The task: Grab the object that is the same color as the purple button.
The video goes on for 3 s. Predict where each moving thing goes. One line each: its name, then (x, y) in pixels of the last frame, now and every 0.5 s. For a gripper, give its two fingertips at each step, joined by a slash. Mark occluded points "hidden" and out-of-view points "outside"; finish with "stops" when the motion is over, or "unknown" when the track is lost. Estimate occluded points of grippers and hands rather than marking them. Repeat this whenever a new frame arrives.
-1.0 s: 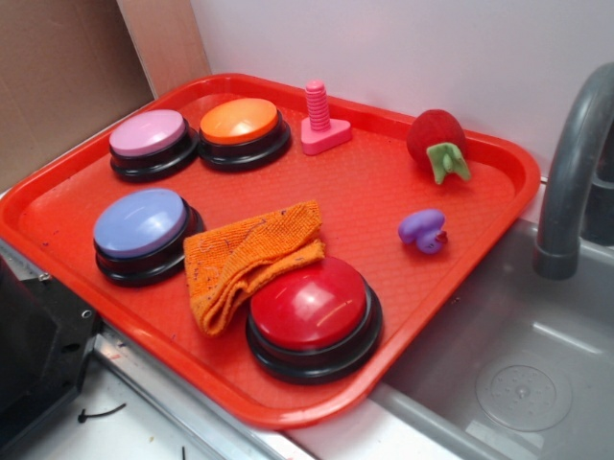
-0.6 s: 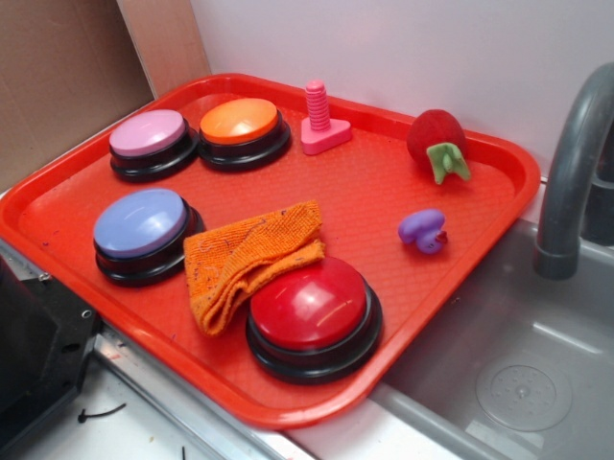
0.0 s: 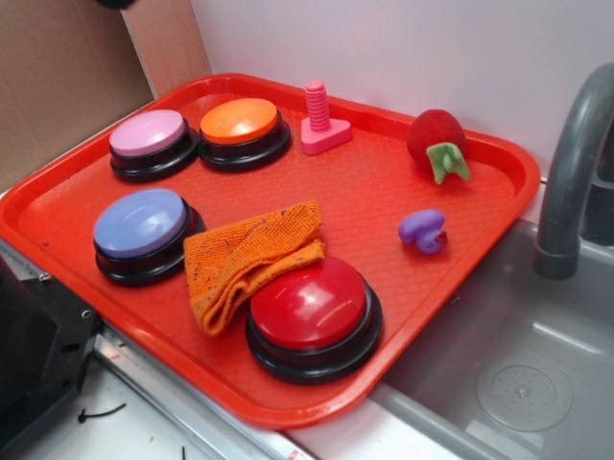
purple rubber duck: (423, 231) (423, 231) (423, 231) (423, 231) (423, 231) (424, 232) (378, 135)
robot's right gripper: outside/(152, 6) (307, 20)/(282, 58) (389, 89)/(362, 139) (431, 160)/(411, 210) (446, 210)/(425, 260) (446, 231)/(433, 267) (392, 139)/(397, 166)

